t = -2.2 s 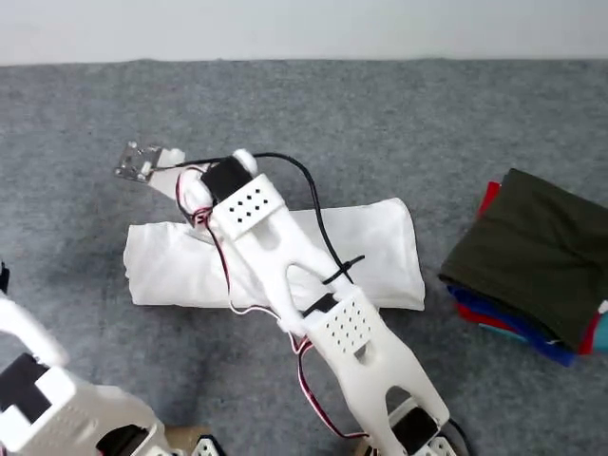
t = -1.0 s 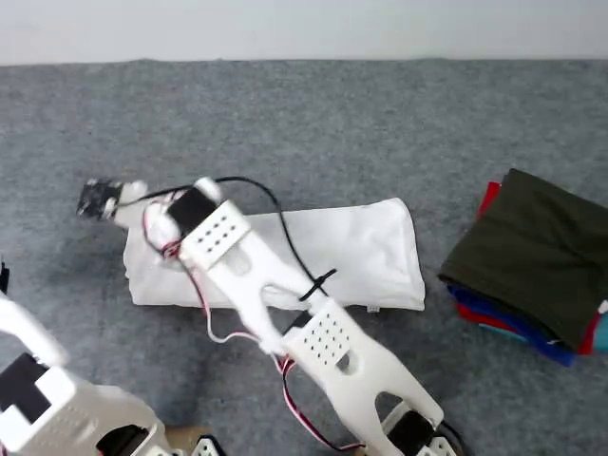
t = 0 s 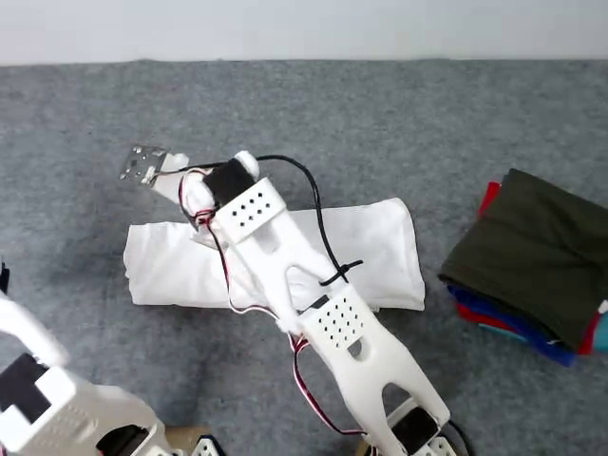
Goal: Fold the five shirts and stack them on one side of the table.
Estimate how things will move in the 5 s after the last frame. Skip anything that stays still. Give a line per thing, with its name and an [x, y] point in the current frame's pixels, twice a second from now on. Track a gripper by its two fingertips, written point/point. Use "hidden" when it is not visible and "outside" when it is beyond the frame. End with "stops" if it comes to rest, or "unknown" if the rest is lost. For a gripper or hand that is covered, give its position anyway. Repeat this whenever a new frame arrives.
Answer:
white shirt: [278, 258] [280, 260] [280, 260] [280, 260] [280, 260] [280, 260] [280, 260] [280, 260] [280, 260] [280, 261] [261, 262]
right gripper: [234, 257]/[240, 250] [267, 291]/[275, 284] [255, 252]/[262, 245] [259, 270]/[266, 263] [263, 288]/[270, 282] [283, 291]/[292, 285] [330, 269]/[339, 265] [378, 250]/[398, 246] [390, 265]/[416, 257] [400, 270]/[411, 266] [342, 256]/[349, 252]

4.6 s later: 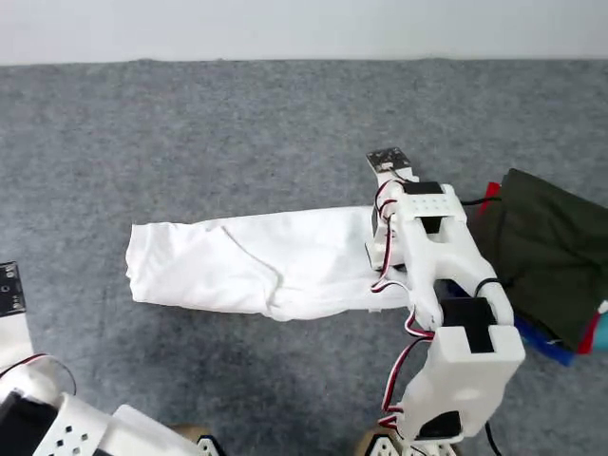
white shirt: [280, 261] [256, 262] [220, 261] [197, 260] [196, 261] [201, 264] [201, 272] stops
right gripper: [402, 270]/[409, 267] [327, 253]/[334, 249] [237, 252]/[244, 246] [176, 265]/[181, 257] [177, 280]/[186, 267] [191, 296]/[205, 275] [174, 295]/[189, 273] [195, 276]/[205, 262] [193, 273]/[201, 261] [183, 274]/[189, 263] [172, 275]/[176, 265]

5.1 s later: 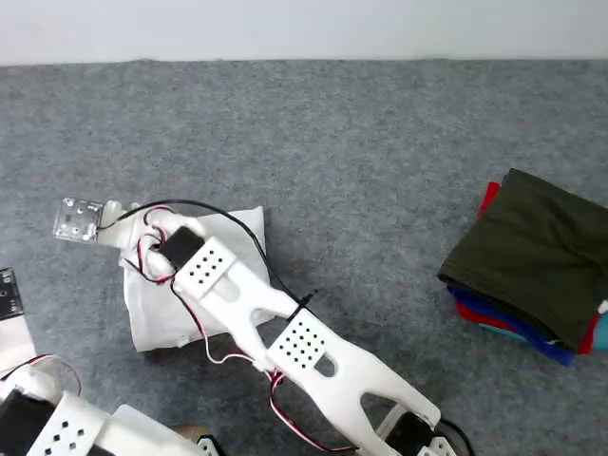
right gripper: [170, 276]/[174, 265] [211, 257]/[217, 248] [252, 244]/[259, 237] [261, 238]/[269, 232] [225, 245]/[231, 235] [193, 267]/[197, 256] [197, 249]/[202, 239] [217, 248]/[224, 241] [231, 287]/[239, 280] [245, 312]/[254, 305] [252, 294]/[265, 285]

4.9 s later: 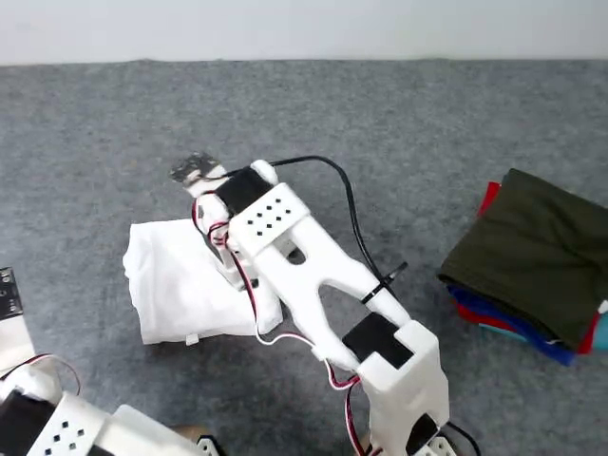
white shirt: [202, 278] [202, 278] [202, 277] [250, 267] [298, 257] [317, 249] [316, 246] [316, 246] [314, 247] stops
right gripper: [257, 291]/[266, 284] [233, 309]/[263, 289] [240, 309]/[255, 298] [299, 278]/[308, 267] [358, 247]/[361, 237] [379, 228]/[384, 213] [370, 233]/[385, 219] [357, 265]/[381, 256] [340, 283]/[371, 277] [329, 260]/[369, 258] [318, 238]/[367, 240]

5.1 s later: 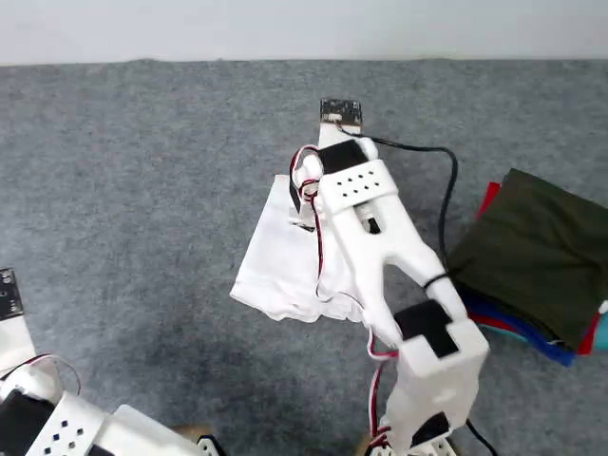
white shirt: [312, 250] [312, 250] [313, 249] [371, 223] [430, 198] [519, 213] [545, 248] [545, 256] [543, 257] stops
left gripper: [30, 378]/[42, 375] [30, 378]/[42, 375] [30, 378]/[42, 375] [30, 378]/[42, 375] [30, 378]/[42, 375] [30, 378]/[42, 375] [30, 378]/[42, 375] [30, 378]/[42, 375] [30, 378]/[42, 375] [30, 378]/[42, 375] [40, 370]/[52, 367]
right gripper: [315, 234]/[367, 237] [316, 247]/[351, 256] [329, 252]/[341, 253] [382, 231]/[394, 232] [435, 211]/[446, 211] [524, 211]/[535, 214] [573, 225]/[586, 231] [560, 228]/[587, 238] [502, 243]/[530, 253] [500, 268]/[525, 278] [532, 288]/[554, 297]

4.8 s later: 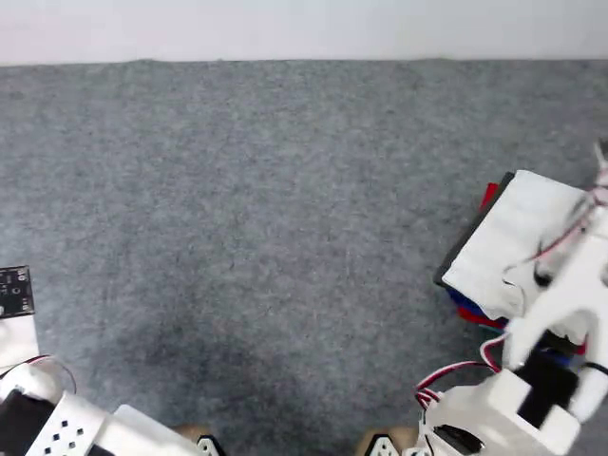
left gripper: [30, 378]/[42, 375] [56, 357]/[67, 354] [81, 335]/[92, 333] [108, 316]/[119, 314] [151, 308]/[162, 307] [181, 320]/[192, 322] [187, 326]/[198, 328] stops
right gripper: [542, 279]/[566, 290] [516, 301]/[537, 309] [489, 323]/[507, 328] [463, 344]/[479, 347] [426, 358]/[439, 360] [406, 369]/[417, 369] [398, 374]/[410, 374] [394, 375]/[406, 375] stops

